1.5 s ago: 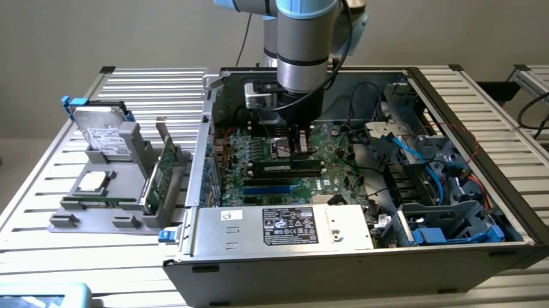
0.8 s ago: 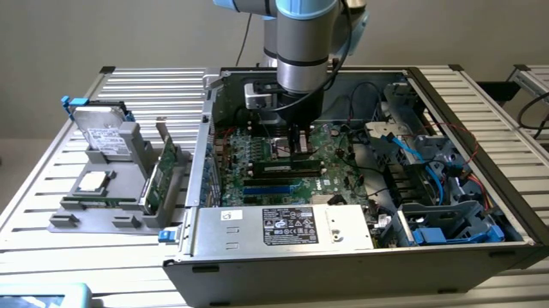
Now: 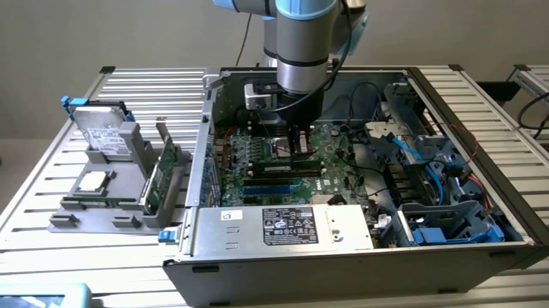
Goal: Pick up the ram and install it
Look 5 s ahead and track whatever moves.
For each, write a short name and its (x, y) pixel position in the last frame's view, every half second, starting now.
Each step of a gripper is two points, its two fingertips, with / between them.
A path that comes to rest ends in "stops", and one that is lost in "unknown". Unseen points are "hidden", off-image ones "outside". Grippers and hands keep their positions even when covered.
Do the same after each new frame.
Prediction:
gripper: (295, 165)/(296, 167) (295, 166)/(295, 167) (295, 166)/(295, 167) (295, 166)/(296, 167) (296, 166)/(296, 167) (296, 166)/(296, 167) (296, 166)/(296, 167) (296, 165)/(296, 168) (296, 162)/(297, 166) (300, 157)/(301, 162) (303, 155)/(304, 159)

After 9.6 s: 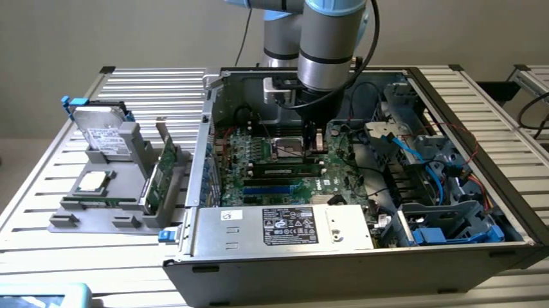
gripper: (308, 162)/(308, 163) (309, 163)/(309, 163) (308, 164)/(308, 164) (308, 165)/(308, 165) (308, 165)/(308, 166) (307, 161)/(307, 161) (295, 161)/(296, 161) (284, 161)/(284, 161) (274, 162)/(274, 162) (271, 161)/(271, 161) (266, 162)/(266, 162)

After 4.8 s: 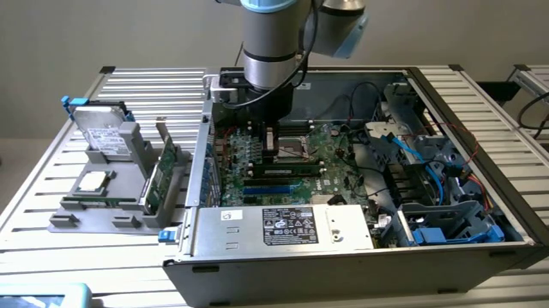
gripper: (268, 161)/(268, 162) (266, 164)/(266, 164) (266, 165)/(266, 165) (265, 165)/(265, 165) (265, 166)/(265, 166) (265, 167)/(265, 167) (268, 163)/(268, 163) (278, 161)/(278, 161) (286, 160)/(286, 160) (292, 160)/(292, 160) (292, 160)/(292, 160)

